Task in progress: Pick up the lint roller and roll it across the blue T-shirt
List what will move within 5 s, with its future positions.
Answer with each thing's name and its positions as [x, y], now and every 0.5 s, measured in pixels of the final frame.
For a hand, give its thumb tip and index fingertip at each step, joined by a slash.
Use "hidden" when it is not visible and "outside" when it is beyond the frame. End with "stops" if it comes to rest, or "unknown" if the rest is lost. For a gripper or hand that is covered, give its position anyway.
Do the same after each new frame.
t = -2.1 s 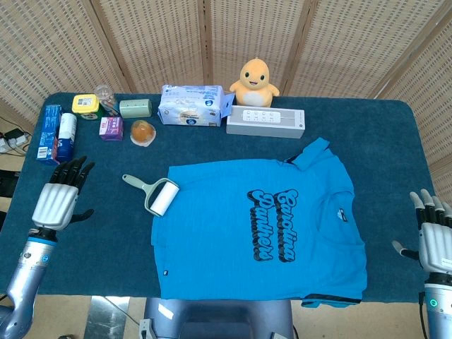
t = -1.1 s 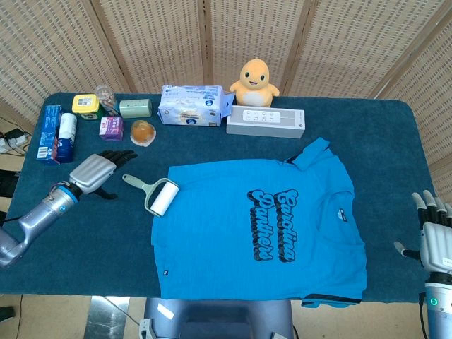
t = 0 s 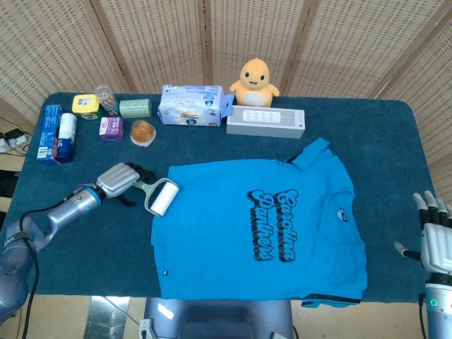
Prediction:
green-handled lint roller: [155, 194] [155, 194] [156, 196] [158, 202] [160, 209] [163, 210] [169, 217] [172, 215] [176, 203] [177, 198] [176, 194]
left robot hand: [136, 204]/[155, 179] [138, 207]/[158, 180] [140, 211]/[157, 184] [144, 213]/[156, 190] [148, 216]/[157, 196] [149, 218]/[159, 199] [153, 224]/[164, 206] [158, 219]/[167, 203] [161, 206]/[167, 191] [161, 197]/[168, 185] [160, 196]/[165, 184]

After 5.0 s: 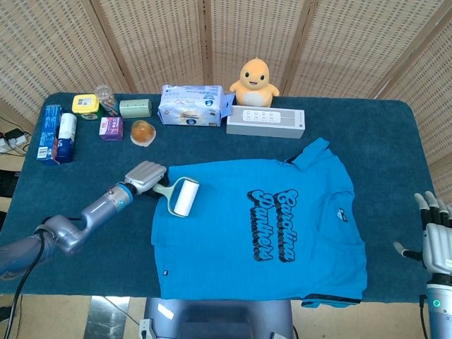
green-handled lint roller: [176, 194] [185, 191] [203, 197] [225, 201] [227, 204] [221, 204] [212, 204] [197, 202] [197, 202] [206, 203] [221, 207]
left robot hand: [160, 196]/[165, 184] [170, 194]/[174, 182] [187, 201]/[191, 189] [209, 205]/[212, 192] [212, 207]/[215, 194] [207, 207]/[210, 194] [196, 207]/[200, 195] [182, 207]/[186, 193] [182, 207]/[185, 194] [191, 208]/[194, 195] [205, 211]/[209, 198]
right robot hand: [394, 243]/[416, 194] [394, 243]/[417, 194] [396, 243]/[420, 193] [400, 242]/[425, 193] [401, 242]/[426, 193] stops

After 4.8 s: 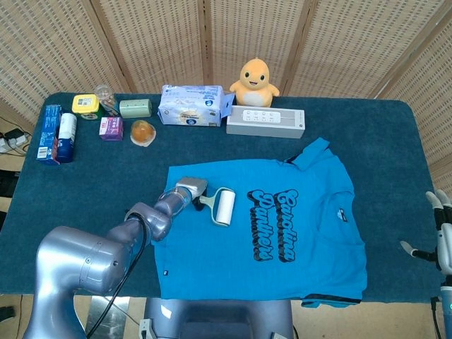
green-handled lint roller: [215, 205] [230, 210] [244, 213] [242, 215] [225, 210] [208, 206] [187, 202] [177, 198] [187, 199] [207, 201] [223, 205]
left robot hand: [200, 209]/[203, 196] [213, 214]/[218, 201] [228, 217]/[232, 204] [227, 218]/[231, 206] [208, 214]/[213, 201] [189, 211]/[195, 198] [169, 208]/[174, 195] [159, 205]/[164, 191] [170, 205]/[174, 192] [189, 207]/[194, 194] [206, 211]/[210, 198]

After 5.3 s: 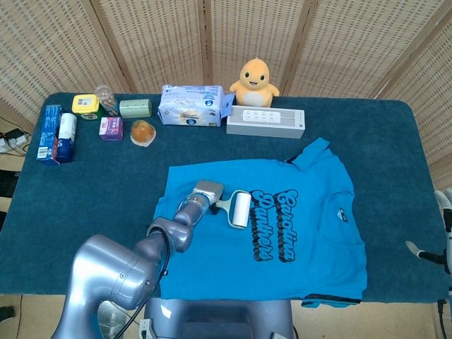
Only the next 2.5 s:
green-handled lint roller: [232, 208] [227, 207] [212, 198] [208, 198] stops
left robot hand: [215, 213]/[219, 200] [211, 212]/[215, 198] [197, 204]/[203, 185] [198, 197]/[211, 157] [170, 190]/[182, 145] [100, 215]/[100, 165]
right robot hand: [406, 242]/[436, 191] [405, 242]/[434, 191] [402, 243]/[428, 192] [400, 244]/[425, 193] stops

